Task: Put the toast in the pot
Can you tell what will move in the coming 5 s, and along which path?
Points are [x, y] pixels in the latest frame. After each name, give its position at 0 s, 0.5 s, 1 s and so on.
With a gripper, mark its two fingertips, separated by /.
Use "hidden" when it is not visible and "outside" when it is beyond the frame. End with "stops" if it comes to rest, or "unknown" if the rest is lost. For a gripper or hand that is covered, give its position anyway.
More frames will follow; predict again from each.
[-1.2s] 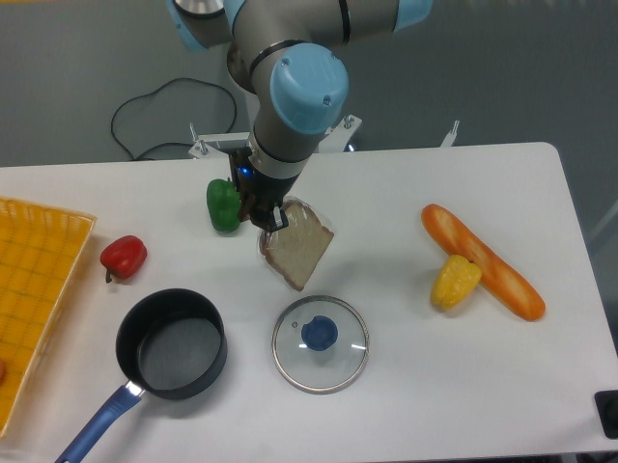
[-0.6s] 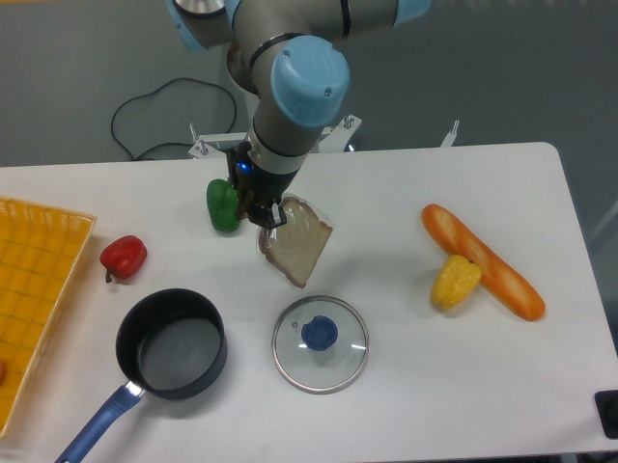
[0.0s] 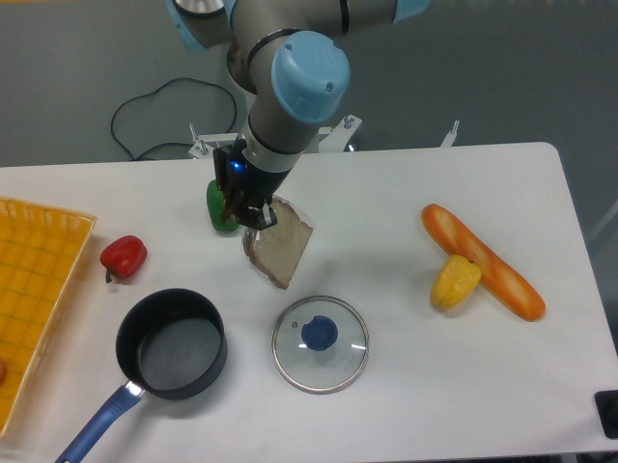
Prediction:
toast slice in clear wrap: [278, 242] [251, 251] [224, 266] [195, 282] [176, 298] [166, 308] [161, 318] [160, 323] [160, 328] stops
gripper: [228, 217]/[228, 217] [205, 226]/[205, 226] [171, 236]/[171, 236] [143, 254]/[143, 254] [123, 274]/[123, 274] [108, 287]/[108, 287] [105, 299]/[105, 299] [107, 305]/[107, 305] [106, 312]/[106, 312] stops

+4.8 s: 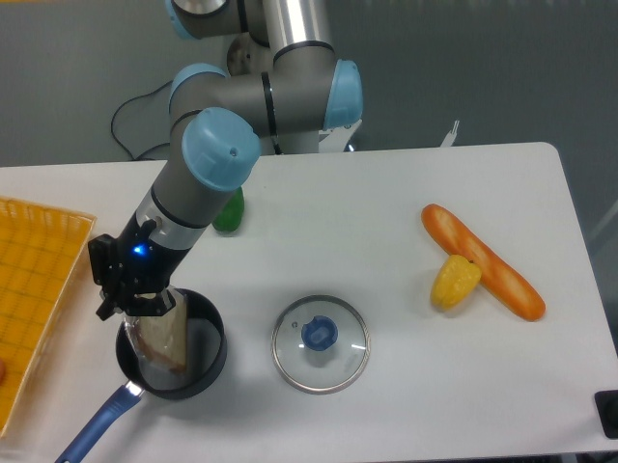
toast slice in clear wrap: [159, 331] [160, 332] [162, 336] [165, 336] [169, 336] [171, 337] [172, 338] [171, 340] [166, 344] stops
gripper: [103, 314]/[103, 314] [104, 316]/[104, 316] [105, 317]/[105, 317] [108, 317]/[108, 317] [115, 320]/[115, 320] [115, 322]/[115, 322] [114, 322]/[114, 322] [121, 321]/[119, 319] [127, 331]/[113, 310] [140, 341]/[107, 294] [167, 334]/[143, 287]

